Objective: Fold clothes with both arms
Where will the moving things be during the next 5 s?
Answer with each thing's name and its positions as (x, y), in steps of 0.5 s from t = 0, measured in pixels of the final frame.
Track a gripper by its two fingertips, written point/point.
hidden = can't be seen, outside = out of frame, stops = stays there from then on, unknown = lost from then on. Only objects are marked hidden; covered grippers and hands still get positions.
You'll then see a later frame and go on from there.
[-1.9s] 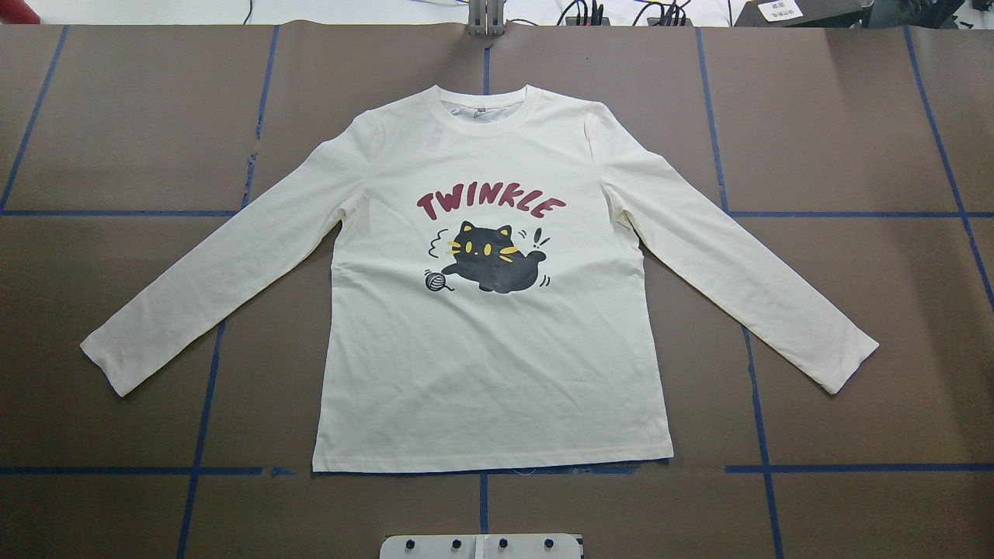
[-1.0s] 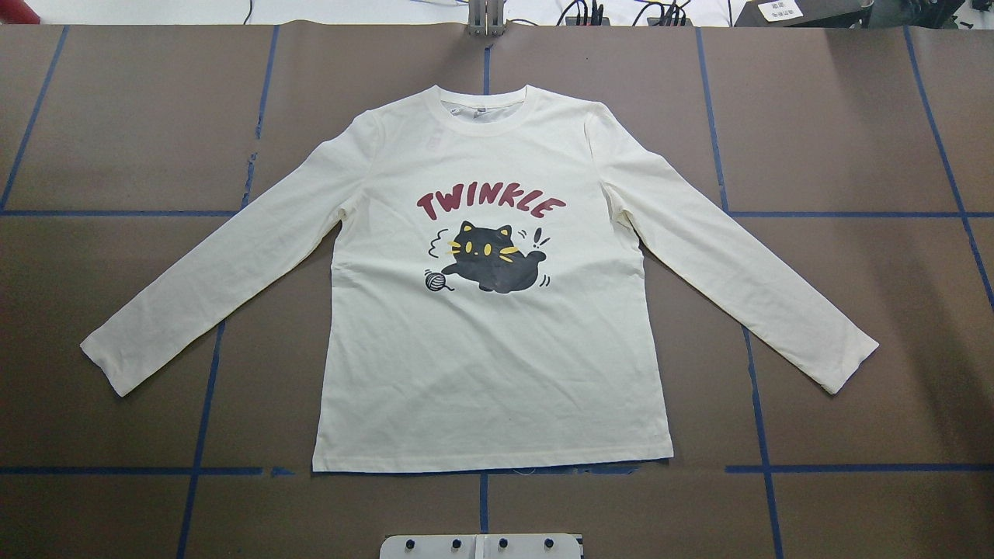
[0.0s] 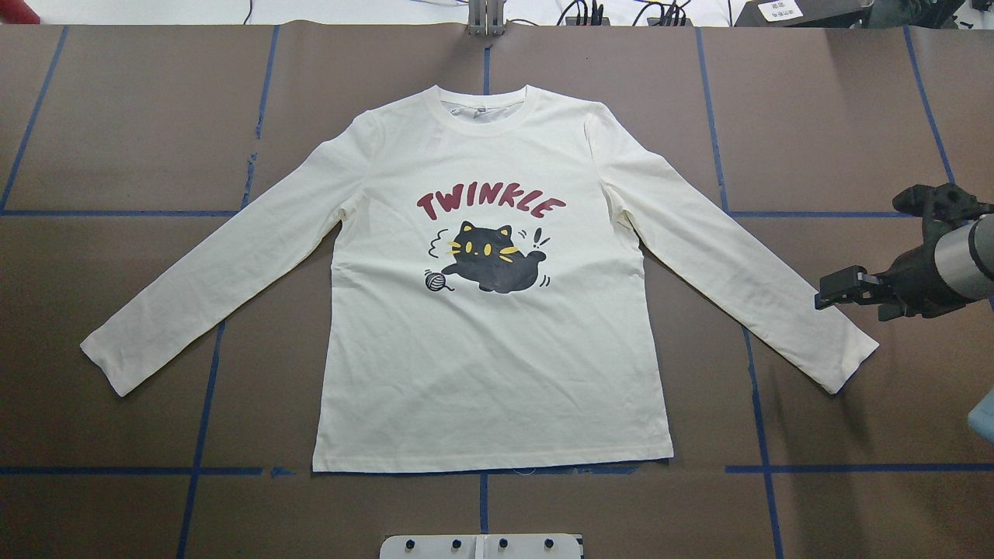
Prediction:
robot's right gripper: (820, 302)/(879, 313) (813, 334)/(872, 343) (814, 345)/(873, 353) (819, 351)/(879, 359) (828, 360)/(887, 368) (827, 363)/(886, 371) (823, 362)/(881, 370) (823, 366)/(881, 374) (824, 367)/(877, 374) (839, 370)/(844, 371) (826, 344)/(827, 344)

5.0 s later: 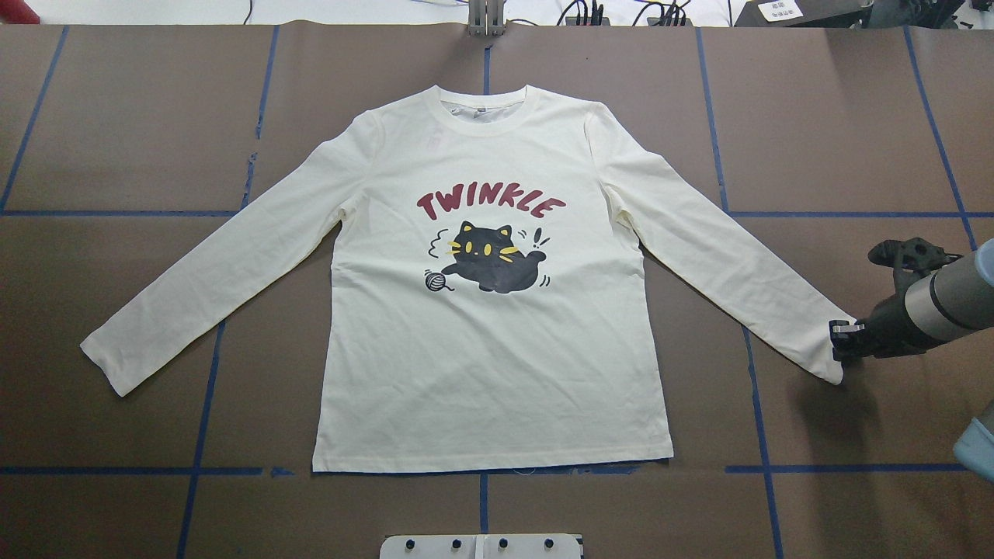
white long-sleeve shirt: (483, 283) (470, 280) (458, 279) stops
robot's left gripper: outside outside outside outside outside outside outside outside/(56, 246) (82, 342)/(138, 316) (78, 359)/(132, 332) (79, 367)/(133, 341)
robot's right gripper: (827, 345)/(828, 345) (718, 245)/(719, 245) (546, 111)/(547, 112) (368, 97)/(369, 97) (319, 154)/(322, 154) (296, 157)/(351, 165) (370, 150)/(433, 159) (535, 161)/(596, 161) (657, 169)/(716, 164) (675, 176)/(734, 169) (674, 175)/(733, 168)

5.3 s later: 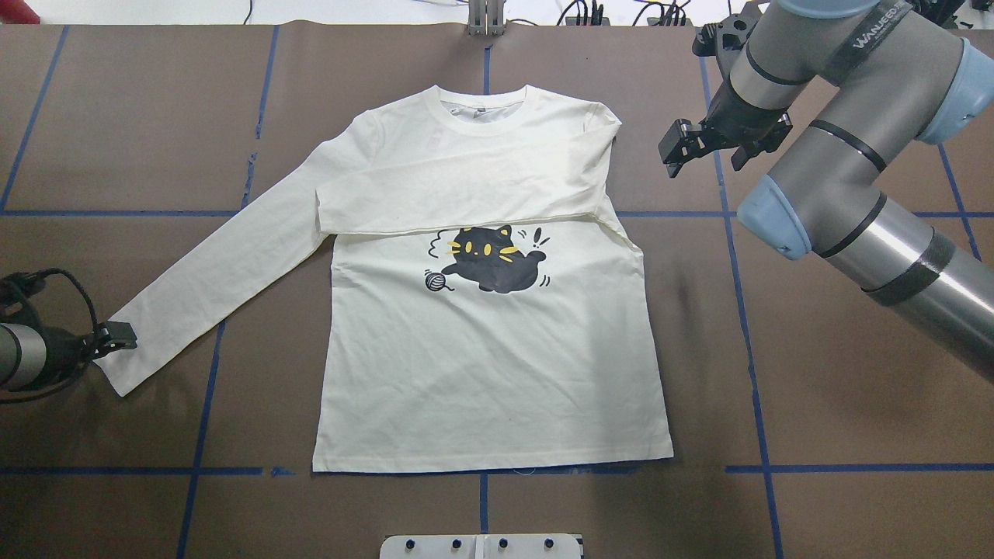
white long-sleeve shirt: (452, 284) (452, 284) (452, 284) (454, 285) (460, 282) (474, 281) (485, 281) stops
robot's left gripper: (80, 368)/(133, 342) (97, 363)/(123, 350) (115, 358)/(121, 355) (135, 352)/(136, 352) (156, 256)/(157, 256) (257, 136)/(259, 136) (441, 73)/(443, 72) (539, 124)/(541, 124) (578, 137)/(592, 131) (537, 157)/(592, 140) (420, 182)/(477, 174)
robot's right gripper: (672, 174)/(731, 167) (670, 173)/(729, 166) (671, 171)/(730, 164) (687, 170)/(746, 164) (751, 204)/(812, 199) (802, 234)/(862, 230) (816, 227)/(875, 226) (815, 225)/(874, 224) (813, 224)/(873, 223) (794, 212)/(854, 214) (711, 242)/(772, 249)

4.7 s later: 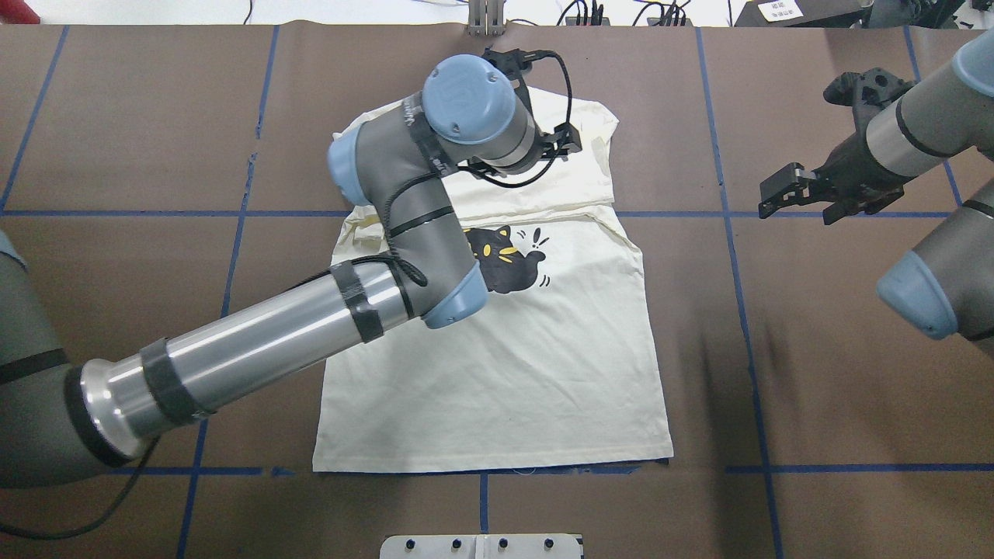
robot's left gripper: (503, 169)/(559, 155) (347, 197)/(407, 196) (248, 232)/(310, 237) (248, 237)/(310, 242) (251, 237)/(313, 243) (252, 237)/(314, 243) (253, 237)/(315, 242) (256, 240)/(317, 244) (283, 303)/(344, 290) (308, 398)/(366, 375) (304, 451)/(354, 428)
robot's right gripper: (764, 214)/(823, 219) (670, 282)/(731, 291) (631, 391)/(691, 403) (638, 429)/(698, 441) (637, 436)/(697, 447) (636, 436)/(691, 446) (643, 437)/(662, 441) (647, 435)/(655, 436) (646, 421)/(648, 422) (643, 411)/(645, 412) (637, 410)/(639, 410)

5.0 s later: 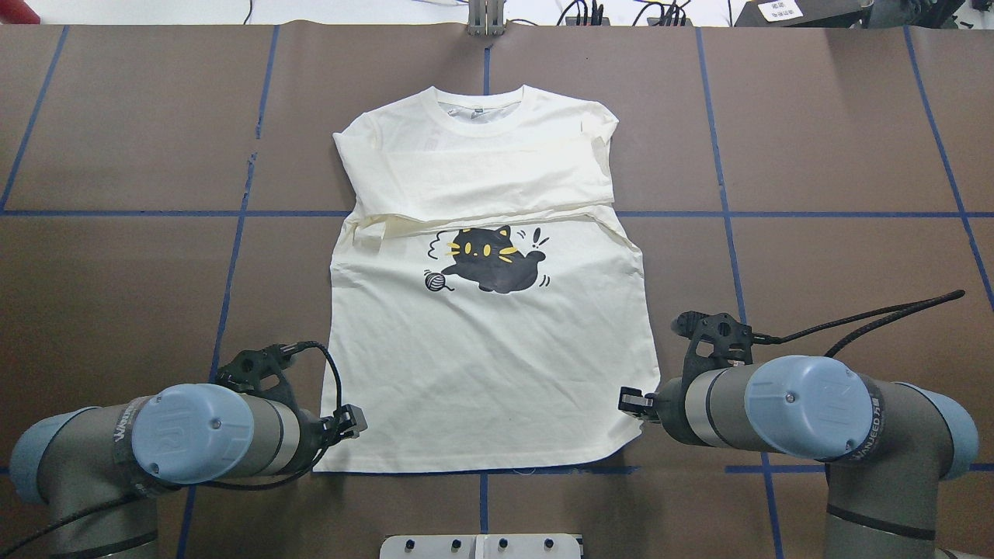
white long-sleeve shirt: (488, 284) (488, 284) (488, 284) (488, 284) (488, 284) (488, 284) (488, 286) (487, 319) (487, 356) (485, 351) (486, 300)
robot's left gripper: (304, 450)/(355, 428) (300, 457)/(343, 438) (302, 456)/(338, 439) (307, 461)/(334, 449) (310, 468)/(333, 459) (324, 464)/(325, 463) (323, 462)/(324, 461) (305, 481)/(307, 481) outside (282, 536)/(283, 536) (293, 388)/(294, 388)
robot's right gripper: (637, 410)/(639, 410) (637, 410)/(639, 410) (638, 408)/(639, 408) (640, 406)/(641, 406) (641, 404)/(643, 404) (643, 400)/(644, 400) (644, 405)/(646, 405) (662, 442)/(663, 442) (705, 507)/(707, 508) (683, 428)/(685, 428) (698, 294)/(699, 294)

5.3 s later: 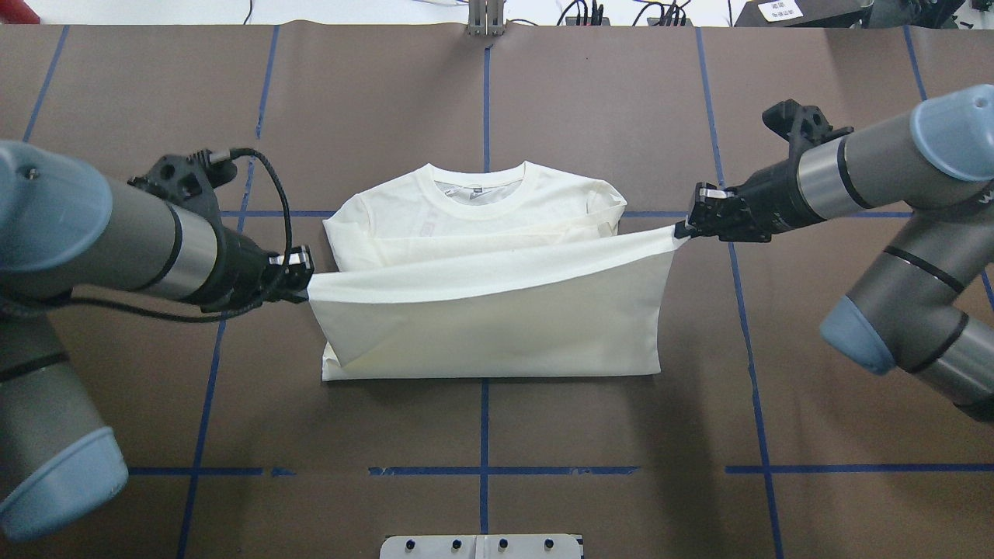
robot's left gripper: (300, 296)/(302, 295) (285, 203)/(287, 202) (304, 193)/(305, 192) (313, 190)/(314, 190) (313, 192)/(318, 190) (288, 195)/(334, 178) (284, 194)/(337, 174) stops
robot's right gripper: (677, 236)/(678, 237) (637, 179)/(638, 179) (632, 162)/(633, 162) (626, 164)/(627, 165) (614, 169)/(625, 174) (600, 173)/(644, 195) (608, 258)/(655, 276) (620, 297)/(667, 312) (624, 309)/(645, 315) (633, 319)/(634, 319) (656, 384)/(657, 385)

